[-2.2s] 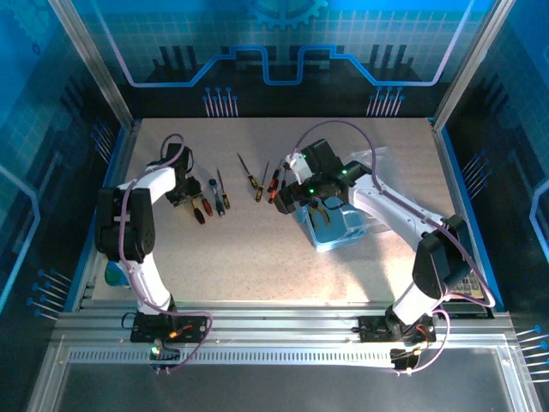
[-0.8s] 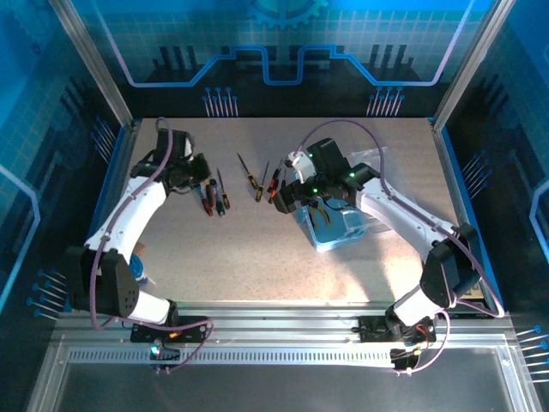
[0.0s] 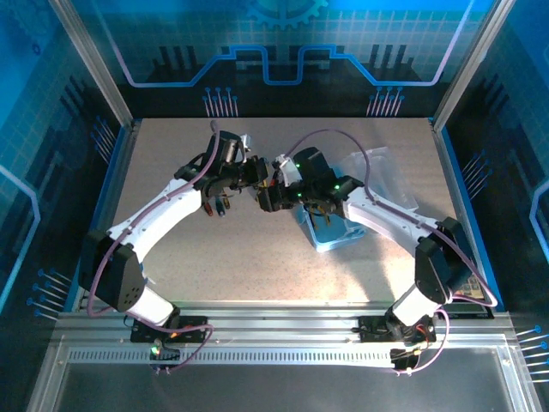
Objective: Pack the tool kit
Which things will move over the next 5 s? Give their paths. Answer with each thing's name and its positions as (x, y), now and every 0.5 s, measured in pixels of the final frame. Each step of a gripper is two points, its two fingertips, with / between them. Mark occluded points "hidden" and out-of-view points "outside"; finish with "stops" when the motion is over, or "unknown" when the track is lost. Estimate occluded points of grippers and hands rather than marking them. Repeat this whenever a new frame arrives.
black-handled ratchet wrench: (262, 183) (269, 182) (327, 172) (335, 186) (337, 189) (337, 190) (338, 191) (341, 192) (347, 194) (347, 192) (341, 190)
robot's left gripper: (264, 173)/(266, 172) (262, 169)/(271, 166) (199, 161)/(227, 152) (202, 186)/(229, 178) (204, 188)/(231, 179) stops
robot's right gripper: (259, 201)/(273, 196) (274, 193)/(275, 193) (326, 186)/(327, 185) (340, 200)/(341, 200) (341, 204)/(343, 204) (341, 204)/(343, 204) (341, 204)/(345, 204) (343, 205)/(348, 204) (345, 203)/(356, 201) (339, 205)/(352, 202) (339, 206)/(343, 205)

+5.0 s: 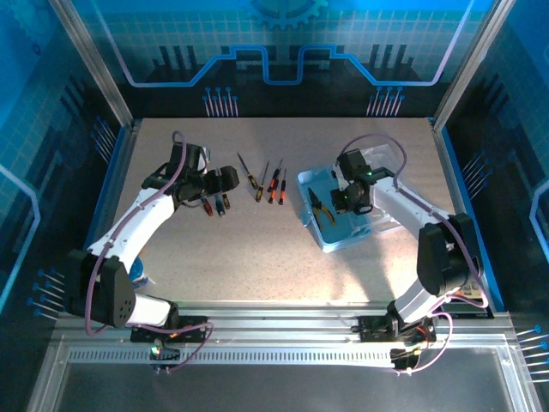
black-handled ratchet wrench: (341, 190) (336, 185) stops
file with yellow-black handle: (249, 173) (249, 173) (249, 173) (249, 173) (249, 173) (248, 172) (245, 172) (245, 171) (269, 169) (293, 168) (300, 165)
blue toolbox with clear lid: (357, 199) (352, 194) (344, 188) stops
yellow-handled pliers: (320, 209) (314, 201) (306, 195) stops
robot's left gripper: (206, 188)/(234, 180) (207, 189)/(234, 180) (208, 190)/(235, 181) (207, 199)/(234, 192) (226, 174)/(249, 170) (241, 178)/(257, 178) (245, 181)/(246, 181) (246, 181)/(246, 181) (282, 179)/(283, 179) (296, 182)/(296, 182) (292, 184)/(299, 184)
robot's right gripper: (339, 206)/(343, 205) (334, 197)/(335, 197) (325, 191)/(326, 191) (304, 178)/(333, 174) (303, 187)/(331, 179) (304, 191)/(332, 182) (305, 192)/(333, 184) (303, 192)/(329, 185) (296, 172)/(310, 172) (297, 168)/(302, 168) (296, 165)/(297, 165)

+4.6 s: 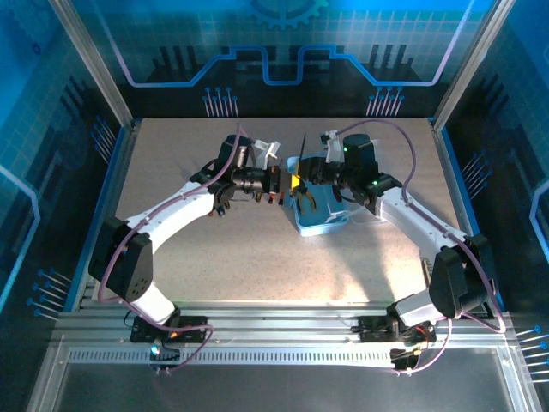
file with yellow-black handle: (298, 167) (300, 165) (354, 159) (359, 170) (363, 175) stops
orange-black screwdriver: (274, 188) (274, 188) (274, 188) (274, 188) (274, 188) (274, 188) (274, 188) (274, 188) (277, 186) (288, 178) (300, 170)
robot's left gripper: (296, 183)/(296, 183) (288, 184)/(300, 185) (233, 180)/(258, 177) (225, 189)/(252, 186) (226, 192)/(253, 189) (249, 195)/(260, 196) (263, 200)/(270, 202) (269, 199)/(276, 200) (271, 200)/(273, 200) (266, 197)/(267, 197) (292, 186)/(293, 186)
robot's right gripper: (296, 167)/(302, 167) (300, 166)/(301, 166) (353, 158)/(353, 158) (358, 171)/(358, 171) (352, 173)/(363, 171) (334, 174)/(363, 166) (333, 179)/(361, 172) (331, 182)/(360, 175) (331, 182)/(360, 175) (329, 181)/(357, 173) (314, 163)/(332, 161)

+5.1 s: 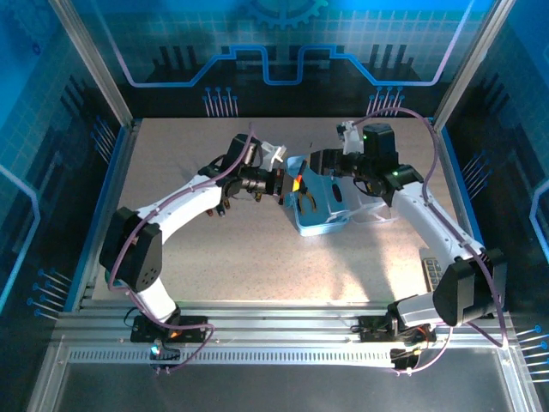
orange-black screwdriver: (302, 168) (327, 162) (352, 155) (374, 160) (383, 175) (382, 177) (379, 179) stops
robot's left gripper: (296, 187)/(296, 187) (302, 182)/(302, 182) (283, 184)/(302, 187) (235, 184)/(262, 184) (233, 189)/(260, 188) (233, 190)/(260, 190) (230, 192)/(257, 192) (202, 199)/(230, 195) (185, 207)/(206, 200) (187, 198)/(204, 191) (192, 196)/(194, 196)
robot's right gripper: (310, 159)/(325, 158) (298, 161)/(305, 161) (322, 151)/(324, 150) (372, 162)/(375, 161) (382, 172)/(385, 172) (380, 175)/(387, 173) (373, 175)/(395, 169) (350, 171)/(382, 162) (329, 182)/(358, 171) stops

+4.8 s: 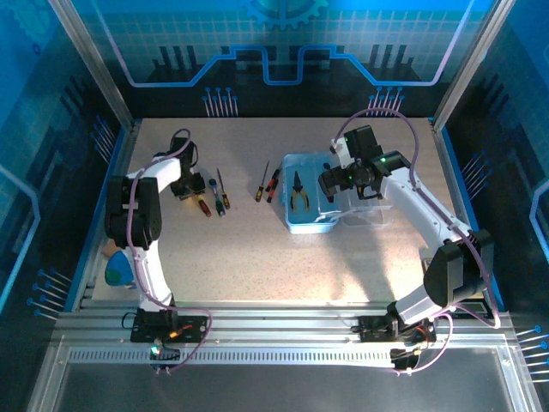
red-handled ratchet wrench: (200, 200) (219, 188) (237, 177) (258, 174) (266, 175) (278, 176) (310, 179) (323, 182) (322, 185) stops
robot's left gripper: (191, 196)/(199, 194) (194, 198)/(194, 198) (226, 164)/(226, 164) (261, 164)/(262, 164) (266, 166)/(266, 166) (247, 169)/(268, 164) (197, 174)/(226, 167) (197, 184)/(225, 177) (198, 185)/(226, 178) (199, 185)/(227, 178) (211, 189)/(240, 186)
robot's right gripper: (327, 184)/(355, 172) (323, 185)/(351, 173) (296, 182)/(321, 170) (266, 185)/(283, 177) (260, 185)/(270, 181) (272, 185)/(274, 185) (319, 181)/(321, 180) (322, 189)/(324, 189) (320, 189)/(325, 189) (317, 186)/(326, 185) (305, 179)/(331, 173)

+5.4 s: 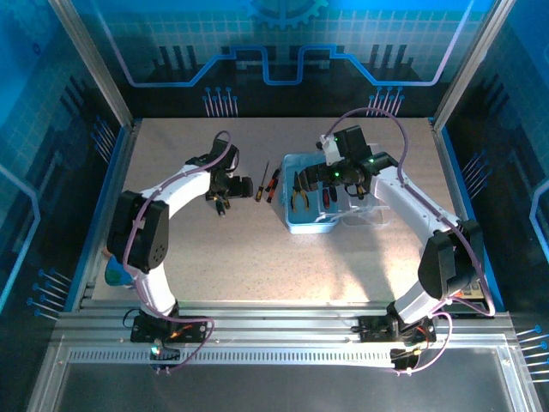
file with yellow-black handle: (223, 190) (224, 190) (225, 190) (227, 189) (230, 187) (253, 152) (283, 160) (290, 163) (306, 163) (350, 165) (354, 170)
robot's left gripper: (221, 195)/(246, 193) (221, 200)/(240, 198) (224, 198)/(236, 197) (225, 198)/(231, 198) (228, 198)/(231, 198) (253, 167)/(255, 166) (284, 178)/(285, 178) (286, 180)/(287, 180) (273, 177)/(292, 181) (233, 178)/(260, 179) (226, 186)/(254, 188)
robot's right gripper: (304, 180)/(331, 173) (305, 182)/(331, 174) (305, 183)/(331, 176) (305, 184)/(331, 176) (304, 184)/(331, 176) (302, 176)/(324, 172) (294, 157)/(307, 158) (284, 160)/(290, 161) (295, 162)/(296, 162) (352, 165)/(352, 165) (352, 170)/(353, 170)

